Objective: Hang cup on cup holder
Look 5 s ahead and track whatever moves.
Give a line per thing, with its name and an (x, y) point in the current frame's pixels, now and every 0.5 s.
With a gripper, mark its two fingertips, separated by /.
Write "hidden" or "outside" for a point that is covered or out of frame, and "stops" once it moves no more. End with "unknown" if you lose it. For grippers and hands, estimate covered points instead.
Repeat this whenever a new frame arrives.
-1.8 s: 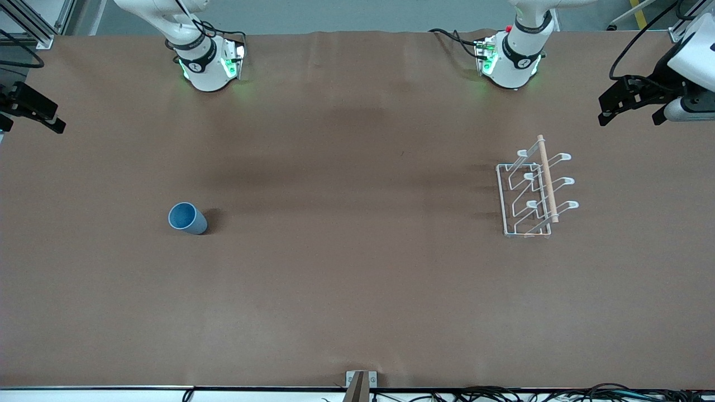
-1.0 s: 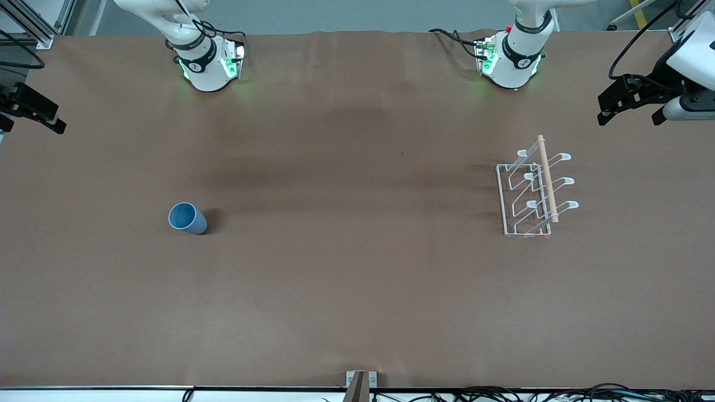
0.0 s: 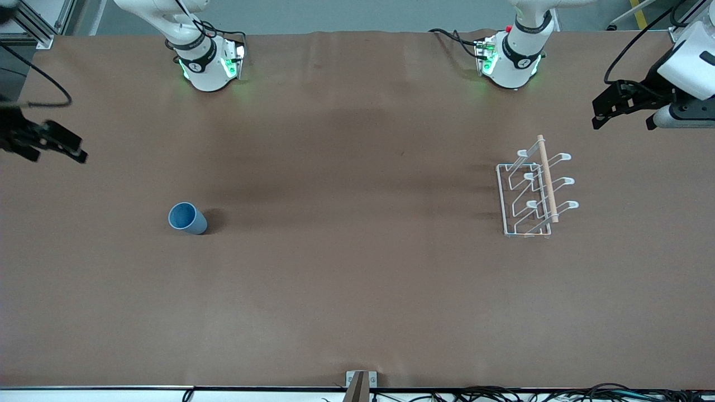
blue cup: (188, 218) (188, 218) (188, 218) (188, 218) (187, 217) (214, 208) (280, 183) (342, 143) (365, 122) (370, 123) (371, 126)
robot's left gripper: (596, 126)/(646, 126) (593, 126)/(643, 127) (583, 126)/(633, 128) (584, 126)/(634, 128) (582, 125)/(632, 128) (586, 126)/(636, 128) (583, 127)/(633, 129) (534, 115)/(580, 124) (459, 64)/(504, 88) (391, 49)/(424, 85) (363, 97)/(382, 134)
robot's right gripper: (44, 161)/(87, 162) (116, 204)/(150, 205) (147, 215)/(175, 217) (164, 220)/(182, 221) (175, 218)/(176, 218) (191, 211)/(192, 211) (273, 188)/(274, 188) (334, 152)/(335, 151) (355, 124)/(356, 123) (359, 129)/(360, 129) (360, 132)/(361, 131)

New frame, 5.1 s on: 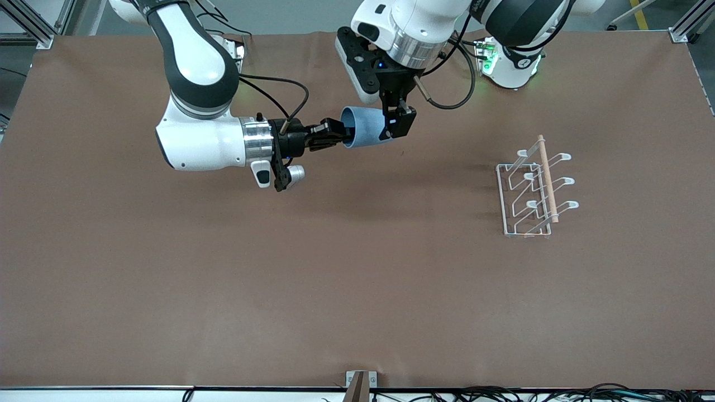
blue cup: (371, 126) (371, 127) (378, 134) (385, 141) (410, 151) (507, 178) (566, 196) (574, 206) (563, 209) (553, 206) (542, 209)
robot's left gripper: (364, 100)/(382, 136) (365, 107)/(380, 144) (362, 114)/(375, 151) (360, 122)/(370, 151) (408, 143)/(423, 172) (498, 164)/(517, 190) (570, 186)/(586, 213) (579, 196)/(587, 224) (570, 200)/(573, 228) (563, 195)/(566, 221) (557, 192)/(560, 217)
robot's right gripper: (360, 132)/(361, 131) (360, 131)/(361, 131) (357, 131)/(358, 131) (356, 135)/(357, 134) (336, 148)/(346, 140) (225, 186)/(252, 178) (125, 202)/(161, 198) (48, 181)/(92, 179) (23, 144)/(73, 142) (28, 142)/(78, 140) (30, 142)/(80, 140)

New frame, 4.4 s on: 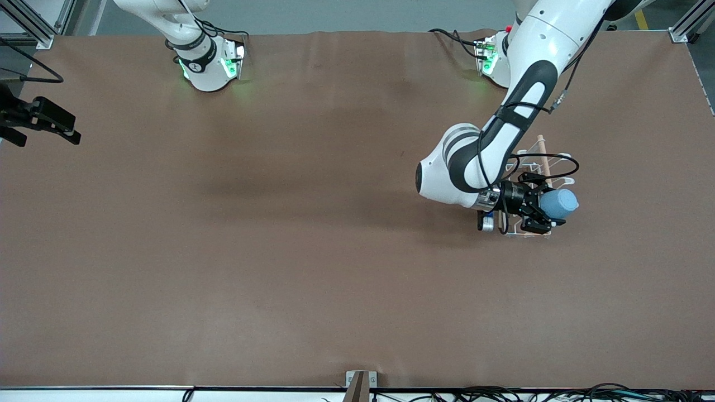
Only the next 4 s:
blue cup: (554, 205) (543, 208) (533, 211) (522, 214) stops
robot's left gripper: (563, 196)/(566, 223) (558, 192)/(561, 217) (553, 193)/(556, 218) (547, 192)/(553, 222) (570, 187)/(599, 213) (539, 177)/(587, 193) (549, 156)/(607, 162) (547, 148)/(603, 156) (590, 137)/(645, 140)

